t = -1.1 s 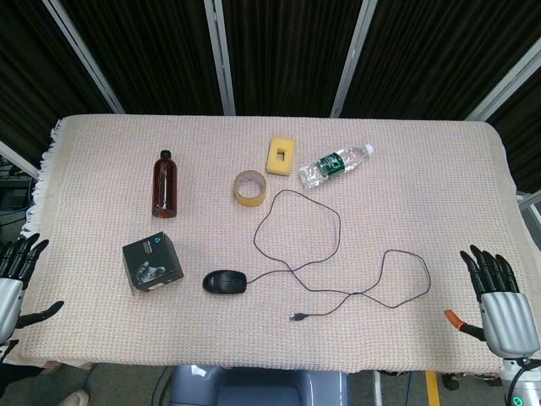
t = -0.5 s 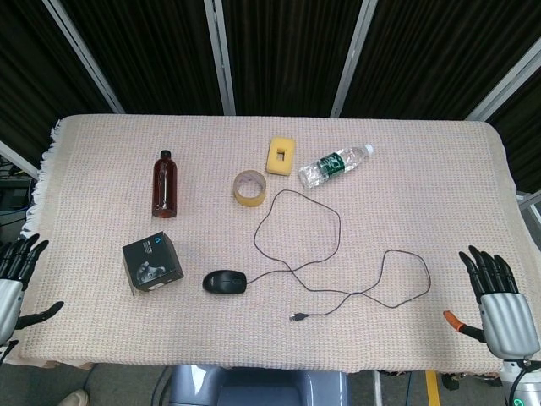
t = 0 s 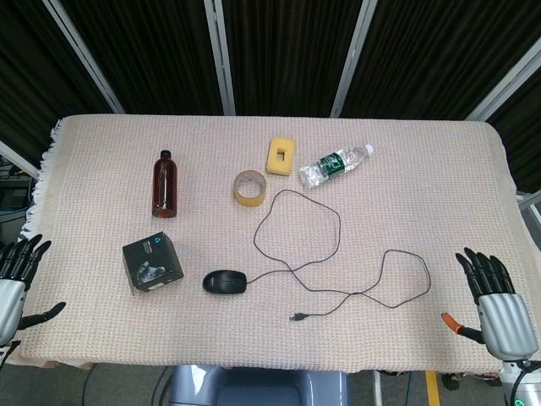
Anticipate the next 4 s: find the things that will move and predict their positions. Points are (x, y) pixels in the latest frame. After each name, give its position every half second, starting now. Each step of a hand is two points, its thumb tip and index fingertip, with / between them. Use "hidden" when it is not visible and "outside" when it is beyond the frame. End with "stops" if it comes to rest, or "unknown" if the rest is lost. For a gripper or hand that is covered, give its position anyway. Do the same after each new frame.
black USB plug of mouse cable: (298, 317) (298, 317) (298, 317) (298, 317) (298, 317) (298, 317) (297, 318) (294, 315) (293, 307)
right robot hand: (442, 314)/(456, 254) (404, 311)/(403, 275) (352, 321)/(341, 293) (321, 326)/(313, 307) (305, 323)/(299, 307) (302, 322)/(299, 311) (301, 322)/(300, 311) (299, 318)/(298, 310) (298, 311)/(298, 303)

